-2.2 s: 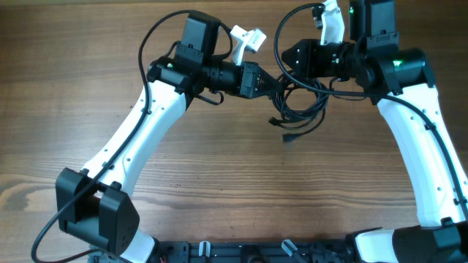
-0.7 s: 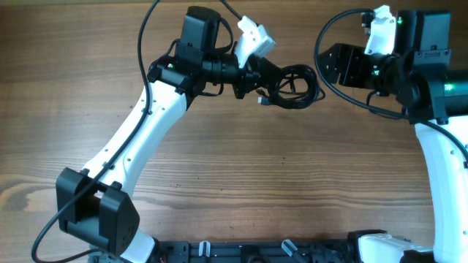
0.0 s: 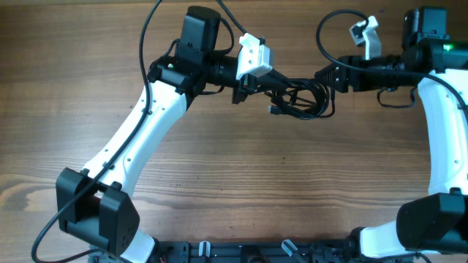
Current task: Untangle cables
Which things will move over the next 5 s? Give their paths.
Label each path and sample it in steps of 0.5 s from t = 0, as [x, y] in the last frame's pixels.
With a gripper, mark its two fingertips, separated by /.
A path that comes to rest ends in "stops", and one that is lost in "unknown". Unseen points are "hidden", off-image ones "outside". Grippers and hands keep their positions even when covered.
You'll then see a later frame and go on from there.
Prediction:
tangled black cable bundle: [301, 98] [297, 101] [287, 104] [292, 90] [284, 90] [286, 83] [289, 91] [290, 98] [285, 96] [273, 98] [269, 94]
robot's left gripper: [287, 83]/[287, 83] [287, 83]/[287, 83] [287, 83]/[287, 83] [284, 80]/[284, 81] [269, 63]/[269, 63] [265, 60]/[265, 60] [271, 52]/[271, 52] [277, 79]/[277, 79] [266, 75]/[266, 75] [257, 89]/[257, 89] [251, 87]/[251, 87]
robot's right gripper: [317, 78]/[332, 77] [311, 89]/[325, 89] [297, 99]/[304, 99] [326, 89]/[326, 89] [328, 107]/[329, 107] [367, 108]/[367, 108] [331, 94]/[344, 98] [307, 82]/[316, 80] [299, 85]/[304, 83] [330, 53]/[330, 53] [360, 54]/[364, 55]

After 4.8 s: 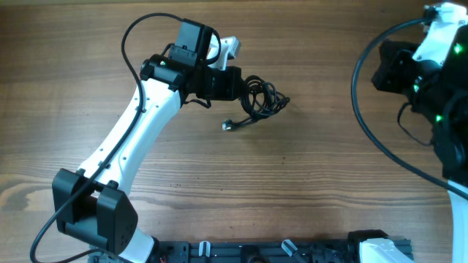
tangled black cable bundle: [259, 102] [283, 83] [283, 72] [281, 69] [279, 71] [275, 72] [277, 88] [282, 105] [265, 97] [241, 90] [239, 89]
robot's left gripper: [247, 89]/[247, 89] [264, 68]/[264, 68] [262, 52]/[262, 52] [263, 49]/[263, 49] [263, 49]/[263, 49] [262, 49]/[263, 49] [260, 57]/[260, 57] [269, 95]/[269, 94] [228, 87]/[252, 71] [225, 90]/[253, 88] [198, 63]/[219, 70]
robot's right gripper: [382, 46]/[382, 46] [324, 65]/[344, 66] [311, 68]/[334, 67] [313, 69]/[336, 68] [306, 66]/[326, 62] [297, 71]/[317, 66] [307, 60]/[330, 63] [323, 63]/[350, 71] [323, 64]/[352, 72] stops

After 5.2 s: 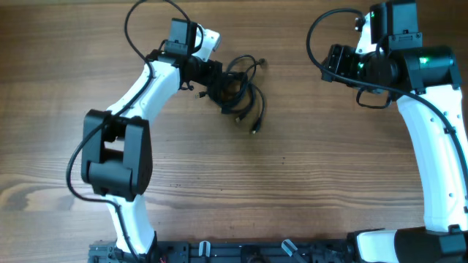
tangled black cable bundle: [238, 89] [238, 89] [238, 90] [253, 93] [272, 96] [277, 100] [278, 96] [279, 88] stops
robot's left gripper: [202, 65]/[221, 74] [204, 77]/[222, 85] [217, 86]/[218, 86] [243, 60]/[243, 60] [259, 74]/[259, 74] [262, 81]/[262, 81] [262, 81]/[262, 81] [265, 71]/[265, 71] stops
robot's right gripper: [323, 67]/[352, 75] [323, 69]/[353, 77] [323, 69]/[353, 78] [298, 58]/[323, 53] [302, 74]/[323, 62] [298, 80]/[309, 70] [296, 73]/[311, 64] [307, 68]/[327, 62] [308, 75]/[316, 67] [300, 79]/[302, 73] [282, 88]/[286, 84]

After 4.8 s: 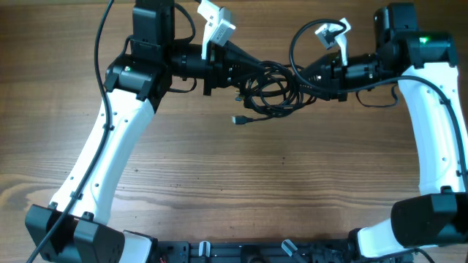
tangled black cable bundle: [273, 91] [287, 76] [301, 61] [312, 76] [285, 111] [286, 106] [287, 105] [286, 105] [286, 106] [289, 107] [295, 110]
robot's left gripper: [263, 69]/[263, 69] [263, 68]/[263, 68] [264, 67]/[264, 67] [232, 78]/[232, 78] [238, 95]/[239, 95] [241, 103]/[253, 105] [246, 97]/[259, 98] stops
robot's right gripper: [290, 85]/[293, 80] [286, 77]/[287, 76] [335, 61]/[335, 62] [379, 78]/[380, 78] [318, 88]/[320, 89] [279, 84]/[298, 86] [308, 110]/[325, 117] [313, 111]/[322, 117] [311, 118]/[318, 122] [325, 120]/[325, 120] [316, 98]/[316, 98]

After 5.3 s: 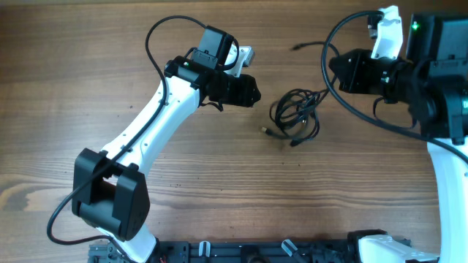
tangled black cable bundle: [298, 111] [300, 124] [307, 126] [311, 127] [311, 128] [312, 127] [312, 127] [312, 127] [307, 124] [302, 121] [309, 111]
robot's left gripper: [247, 95]/[260, 97] [246, 95]/[261, 97] [246, 94]/[262, 96] [233, 72]/[247, 73] [230, 72]/[245, 72] [251, 83]/[264, 84] [252, 88]/[270, 85] [251, 89]/[271, 85] [251, 89]/[271, 85] [251, 89]/[270, 86] [246, 80]/[267, 77]
robot's right gripper: [332, 64]/[333, 64] [324, 103]/[326, 104] [369, 100]/[369, 100] [287, 98]/[301, 99] [329, 78]/[354, 85] [327, 85]/[341, 88] [323, 109]/[334, 110] [323, 112]/[332, 112] [319, 116]/[322, 116] [318, 115]/[319, 115] [328, 92]/[328, 92]

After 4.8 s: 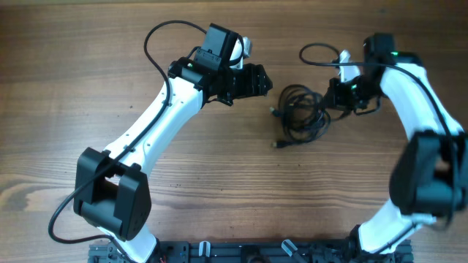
tangled black cable bundle: [303, 115] [316, 107] [305, 107] [305, 109] [304, 103] [301, 84] [293, 76] [287, 75] [267, 78] [246, 82] [271, 71]
robot's left gripper: [250, 89]/[271, 85] [265, 65]/[281, 68] [284, 75]/[299, 81] [290, 81]/[314, 83] [290, 90]/[291, 90] [266, 75]/[266, 75] [280, 66]/[280, 66] [281, 65]/[281, 65] [274, 63]/[274, 63] [256, 54]/[257, 54] [274, 38]/[274, 38]
robot's right gripper: [322, 105]/[322, 105] [323, 95]/[324, 95] [315, 87]/[315, 87] [316, 93]/[316, 93] [394, 81]/[394, 81] [393, 64]/[403, 67] [310, 74]/[325, 69] [292, 83]/[293, 83] [381, 80]/[382, 80] [329, 77]/[349, 79] [286, 67]/[302, 59]

